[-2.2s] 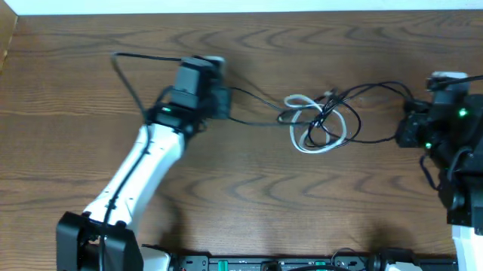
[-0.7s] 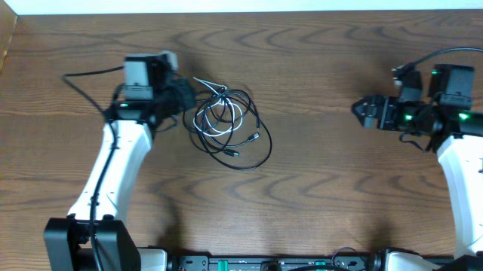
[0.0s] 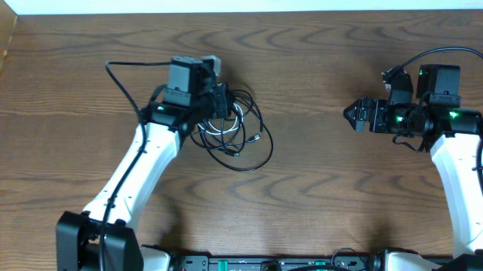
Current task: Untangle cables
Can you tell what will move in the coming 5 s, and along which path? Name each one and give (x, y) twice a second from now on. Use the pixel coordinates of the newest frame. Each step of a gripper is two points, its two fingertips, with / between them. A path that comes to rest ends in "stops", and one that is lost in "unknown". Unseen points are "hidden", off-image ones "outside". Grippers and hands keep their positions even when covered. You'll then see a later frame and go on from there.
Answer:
white cable: (219, 113) (221, 113) (221, 113) (221, 113) (224, 113) (229, 114) (247, 108) (249, 111) (246, 116) (241, 122) (232, 129)
long black cable: (219, 117) (219, 115) (219, 115) (219, 115) (223, 115) (233, 117) (245, 102) (246, 101) (245, 105) (243, 108) (240, 112)
short black cable: (236, 132) (236, 132) (236, 132) (236, 132) (240, 133) (250, 135) (265, 121) (267, 118) (265, 120) (262, 122) (252, 127)
robot's left gripper: (225, 97)/(235, 97) (234, 96)/(243, 97) (226, 86)/(237, 89) (222, 89)/(236, 93) (226, 97)/(230, 98) (240, 100)/(241, 100) (253, 61)/(254, 61) (253, 69)/(254, 70) (255, 72)/(256, 72) (260, 72)/(261, 73) (264, 72)/(265, 73)
robot's right gripper: (345, 112)/(378, 116) (344, 118)/(376, 122) (344, 118)/(376, 122) (338, 123)/(370, 126) (330, 126)/(363, 126) (331, 126)/(363, 126) (325, 121)/(357, 123) (304, 111)/(331, 113) (277, 114)/(300, 107) (275, 109)/(289, 103) (260, 112)/(268, 107)

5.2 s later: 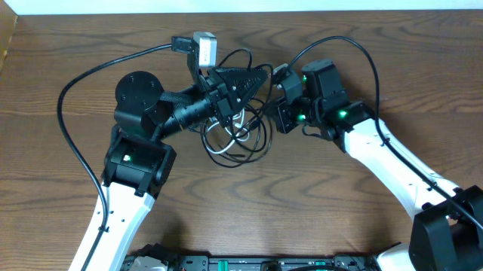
white cable: (229, 132) (235, 126) (234, 126) (242, 130) (263, 131) (290, 118) (289, 115) (266, 120) (221, 107) (213, 105) (218, 112)
long black cable: (239, 113) (239, 108) (240, 108) (243, 112) (252, 119) (244, 108) (219, 102) (188, 104) (174, 106) (184, 103) (196, 95)
short black cable: (248, 129) (254, 119) (255, 118) (263, 120) (286, 104) (341, 95) (355, 97) (336, 106) (289, 109) (283, 110) (293, 115)
robot's left gripper: (264, 73)/(265, 74) (265, 73)/(266, 74) (265, 73)/(266, 74) (265, 75)/(266, 75) (260, 90)/(262, 91) (210, 87)/(211, 87) (131, 83)/(132, 82) (124, 83)/(125, 82) (134, 80)/(136, 79) (176, 69)/(177, 69) (198, 56)/(199, 56)
robot's right gripper: (263, 110)/(264, 109) (252, 115)/(279, 99) (252, 109)/(278, 89) (255, 106)/(260, 102) (301, 81)/(301, 81) (403, 88)/(403, 88) (442, 103)/(442, 103) (429, 96)/(457, 111) (418, 94)/(453, 113) (362, 94)/(397, 102) (295, 108)/(325, 103)

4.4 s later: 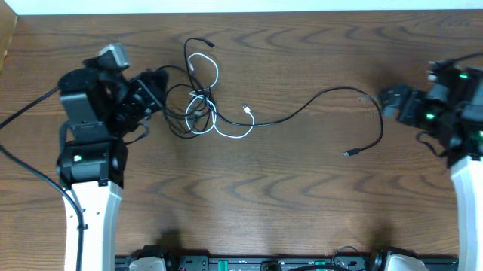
white cable: (212, 105) (216, 106) (226, 134) (225, 134) (223, 134) (223, 131) (222, 127) (222, 123) (226, 109) (260, 93) (277, 111)
long black cable: (182, 106) (194, 92) (204, 107) (203, 106) (202, 105) (202, 102) (203, 99) (203, 96) (204, 90) (219, 90) (226, 95)
short black cable: (281, 109) (291, 112) (302, 126) (304, 127) (307, 129) (308, 128) (309, 127) (311, 125) (311, 123) (324, 109) (350, 90)
robot's left gripper: (165, 73)/(166, 73) (202, 55)/(203, 55) (191, 65)/(192, 66) (191, 65)/(192, 66) (195, 62)/(196, 62) (197, 57)/(198, 57) (194, 50)/(195, 50) (193, 52)/(194, 52) (193, 54)/(194, 54) (199, 58)/(200, 58) (192, 66)/(193, 66)
robot's right gripper: (380, 93)/(415, 104) (308, 105)/(339, 102) (253, 125)/(277, 109) (236, 142)/(256, 122) (241, 137)/(264, 119) (239, 149)/(257, 128) (238, 149)/(257, 126) (230, 145)/(248, 122) (239, 136)/(239, 136) (281, 95)/(281, 95) (352, 67)/(352, 67)

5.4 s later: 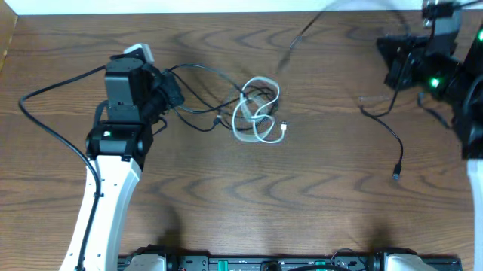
white cable: (257, 113) (220, 113) (220, 113) (216, 117) (212, 120) (213, 120) (214, 120) stops
long black cable: (217, 102) (198, 108) (200, 108) (197, 108) (193, 109) stops
short black cable: (375, 72) (417, 89) (440, 122) hidden hidden hidden (481, 190) (480, 188) (474, 185) (465, 193) (458, 192)
robot's left gripper: (171, 78)/(172, 77) (163, 81)/(164, 80) (174, 81)/(175, 80) (175, 75)/(176, 74) (176, 75)/(178, 75) (181, 76)/(182, 76) (187, 78)/(188, 78) (188, 78)/(189, 78) stops
robot's right gripper: (379, 41)/(379, 41) (447, 3)/(447, 3) outside outside outside outside outside outside outside outside outside

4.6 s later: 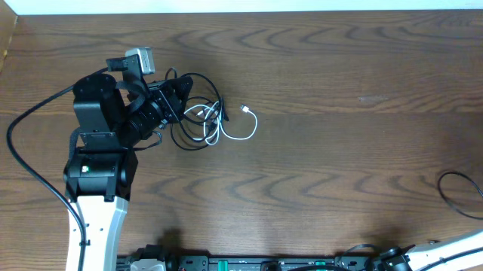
long black cable: (195, 111) (195, 111) (195, 112) (213, 124) (221, 153) (222, 160) stops
robot's left gripper: (189, 79)/(190, 79) (189, 82)/(191, 81) (189, 82)/(191, 82) (184, 85)/(194, 84) (179, 86)/(191, 85) (163, 98)/(176, 94) (152, 99)/(164, 95) (147, 100)/(160, 94) (147, 101)/(159, 95) (156, 102)/(168, 97) (157, 106)/(169, 101)
robot's right gripper: outside outside outside outside (420, 87)/(458, 108) (302, 109)/(333, 108) (243, 136)/(270, 124) (226, 148)/(251, 132) (217, 148)/(241, 135) (210, 142)/(227, 134) (212, 139)/(212, 139)

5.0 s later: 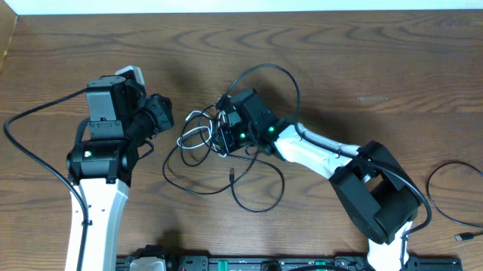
white cable: (211, 130) (229, 114) (259, 98) (261, 97) (265, 97) (270, 95) (273, 95) (272, 94) (267, 89) (289, 85) (372, 109)
long black cable: (222, 160) (239, 163) (264, 163) (264, 163) (264, 163) (265, 163) (265, 163) (264, 162) (261, 156) (254, 139) (253, 142)
robot's left gripper: (157, 106)/(169, 101) (168, 109)/(181, 106) (211, 126)/(223, 126) (232, 124)/(245, 128) (242, 133)/(254, 138) (248, 133)/(258, 139) (255, 134)/(265, 142) (254, 136)/(262, 143) (238, 133)/(239, 133) (196, 120)/(198, 120) (194, 117)/(197, 117)
robot's right gripper: (212, 139)/(212, 139) (243, 97)/(243, 97) (260, 87)/(260, 87) (261, 86)/(261, 86) (263, 85)/(263, 85) (270, 84)/(270, 84) (272, 83)/(272, 83) (272, 82)/(272, 82) (273, 83)/(273, 83) (360, 63)/(360, 63) (467, 80)/(467, 80)

